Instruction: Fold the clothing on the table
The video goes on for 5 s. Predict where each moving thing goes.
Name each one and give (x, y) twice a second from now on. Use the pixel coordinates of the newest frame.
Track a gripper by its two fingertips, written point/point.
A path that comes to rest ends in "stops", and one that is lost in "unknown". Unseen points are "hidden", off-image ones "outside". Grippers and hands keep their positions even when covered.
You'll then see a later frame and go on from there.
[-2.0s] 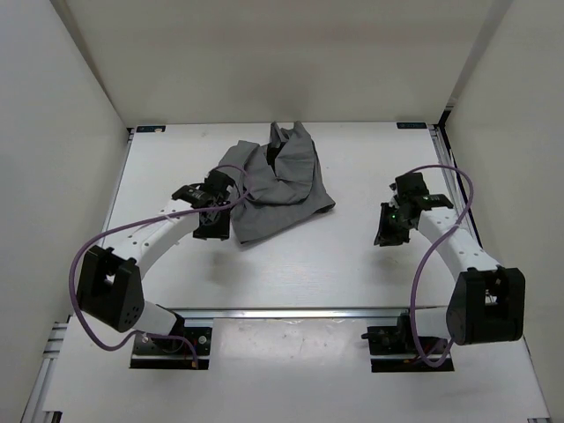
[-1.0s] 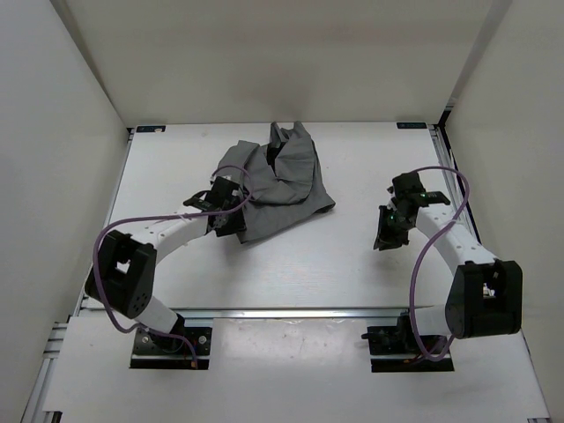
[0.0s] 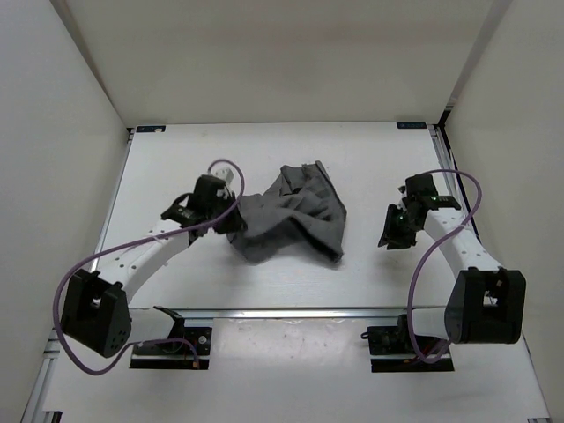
grey pleated skirt: (293, 215) (287, 230) (287, 233) (284, 236) (281, 239) (281, 239) (297, 198) (306, 183) (309, 189) (312, 196) (301, 218)
robot's left gripper: (246, 225)/(246, 225) (227, 257)/(227, 257) (227, 261)/(227, 261) (223, 260)/(223, 260) (218, 265)/(218, 265) (215, 263)/(215, 263) (246, 195)/(246, 195) (234, 197)/(234, 197) (215, 180)/(215, 180) (256, 164)/(256, 164) (246, 169)/(246, 169)
robot's right gripper: (380, 244)/(387, 247) (341, 246)/(352, 252) (328, 261)/(338, 268) (330, 272)/(338, 278) (329, 278)/(333, 281) (325, 285)/(325, 285) (366, 202)/(366, 202) (366, 218)/(366, 218) (379, 184)/(379, 184) (377, 170)/(377, 170) (378, 178)/(378, 178)

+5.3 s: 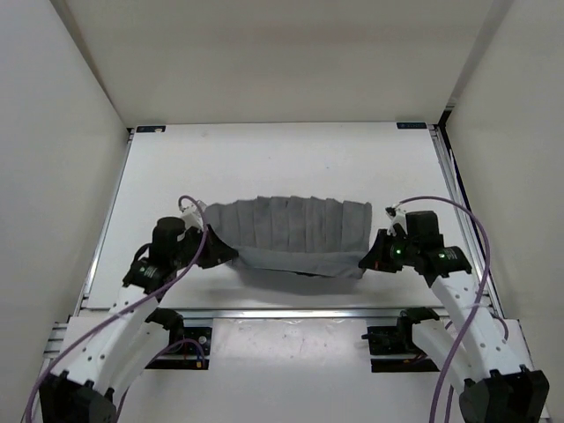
grey pleated skirt: (293, 234) (290, 240) (280, 223) (283, 211) (293, 216) (295, 219) (299, 207) (300, 207) (301, 206) (301, 206) (298, 215)
robot's left gripper: (236, 252)/(236, 252) (235, 257)/(235, 257) (225, 234)/(225, 234) (226, 230)/(226, 230) (233, 226)/(233, 226) (230, 223)/(230, 223) (242, 195)/(242, 195) (241, 157)/(250, 152) (249, 197)/(249, 197) (256, 202)/(256, 202) (247, 225)/(247, 225)
robot's right gripper: (362, 263)/(362, 263) (352, 273)/(352, 273) (345, 218)/(345, 218) (343, 200)/(343, 200) (352, 244)/(352, 244) (354, 240)/(354, 240) (355, 219)/(355, 219) (365, 158)/(372, 165) (336, 198)/(341, 201) (336, 219)/(340, 221) (350, 227)/(355, 230)

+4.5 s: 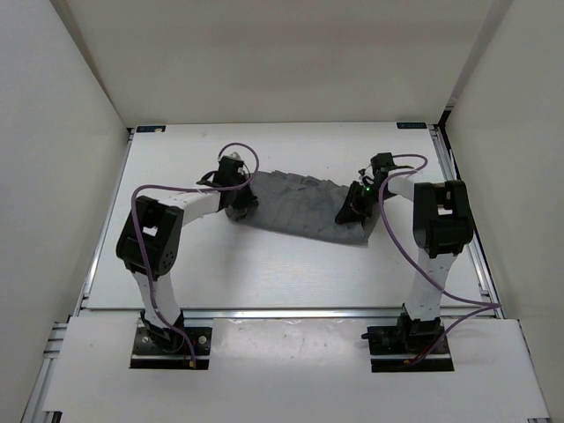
grey pleated skirt: (301, 206) (298, 215) (297, 216) (298, 216) (299, 217) (301, 220) (299, 224) (299, 221) (305, 219) (314, 220) (319, 223)
robot's left gripper: (256, 202)/(256, 202) (247, 225)/(247, 225) (218, 202)/(231, 196) (208, 234)/(224, 223) (233, 215)/(246, 205) (250, 221)/(250, 221) (241, 227)/(241, 227) (238, 216)/(238, 216) (283, 198)/(283, 198) (317, 188)/(317, 188) (339, 205)/(339, 205)
robot's right gripper: (336, 219)/(340, 221) (350, 227)/(355, 230) (366, 220)/(379, 229) (366, 225)/(380, 233) (369, 227)/(383, 235) (371, 230)/(383, 240) (370, 218)/(370, 218) (354, 220)/(354, 220) (352, 221)/(352, 221) (350, 224)/(350, 224) (349, 227)/(349, 227)

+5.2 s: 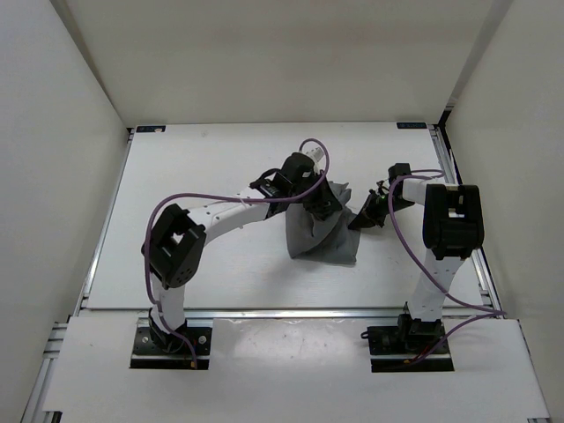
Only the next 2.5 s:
robot's left gripper: (341, 208)/(341, 208) (358, 206)/(367, 201) (314, 169)/(314, 169) (302, 231)/(302, 231) (301, 231)/(301, 231) (246, 200)/(257, 196)
robot's right gripper: (349, 227)/(349, 227) (355, 230)/(355, 230) (365, 202)/(365, 202) (327, 217)/(327, 217) (359, 270)/(359, 270) (376, 233)/(381, 238)

